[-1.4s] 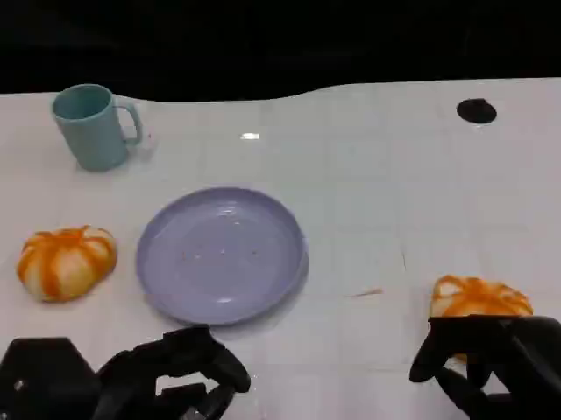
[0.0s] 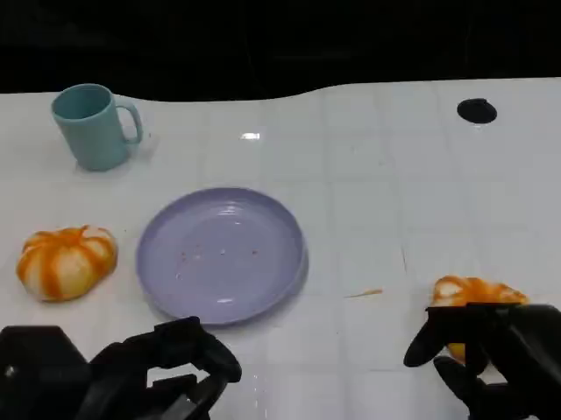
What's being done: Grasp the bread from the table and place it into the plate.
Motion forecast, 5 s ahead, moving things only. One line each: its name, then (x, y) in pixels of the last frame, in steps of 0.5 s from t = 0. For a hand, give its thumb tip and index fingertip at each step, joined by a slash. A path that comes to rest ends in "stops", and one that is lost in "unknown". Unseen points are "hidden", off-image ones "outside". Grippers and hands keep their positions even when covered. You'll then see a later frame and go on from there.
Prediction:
orange-striped bread bun: (479, 318) (479, 318) (479, 318) (478, 318) (473, 312) (467, 298) (450, 280) (389, 248) (315, 235) (267, 245) (242, 268)
left robot hand: (219, 379)/(236, 378) (220, 378)/(237, 377) (223, 373)/(240, 373) (226, 373)/(243, 373) (227, 374)/(244, 375) (229, 375)/(246, 375) (232, 376)/(249, 376) (241, 378)/(258, 378) (244, 382)/(261, 382) (247, 385)/(265, 385) (248, 386)/(266, 386)
right robot hand: (436, 360)/(408, 362) (455, 371)/(423, 304) (465, 372)/(435, 270) (462, 364)/(437, 279) (448, 351)/(429, 281) (436, 333)/(423, 278) (415, 311)/(407, 270) (356, 284)/(349, 245) (285, 271)/(275, 233) (241, 270)/(222, 229) (217, 275)/(195, 216)

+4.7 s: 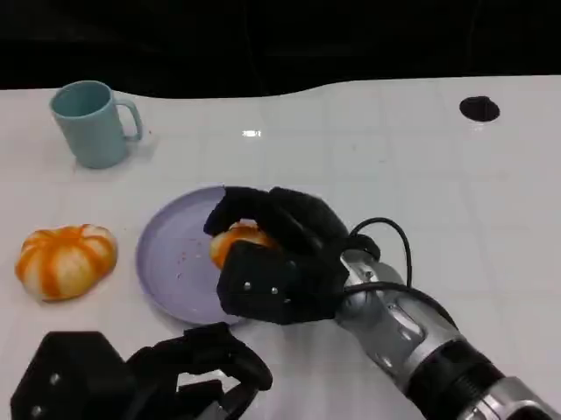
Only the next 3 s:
orange-striped bread bun: (255, 255) (234, 276) stops
left robot hand: (248, 386)/(266, 386) (248, 386)/(266, 386) (247, 383)/(263, 384) (244, 380)/(261, 381) (242, 377)/(259, 377) (240, 375)/(257, 375) (236, 378)/(252, 378)
right robot hand: (230, 272)/(207, 230) (208, 277)/(188, 207) (246, 297)/(218, 218) (303, 321)/(269, 246) (383, 335)/(352, 311) (444, 357)/(418, 368) (453, 367)/(429, 376)

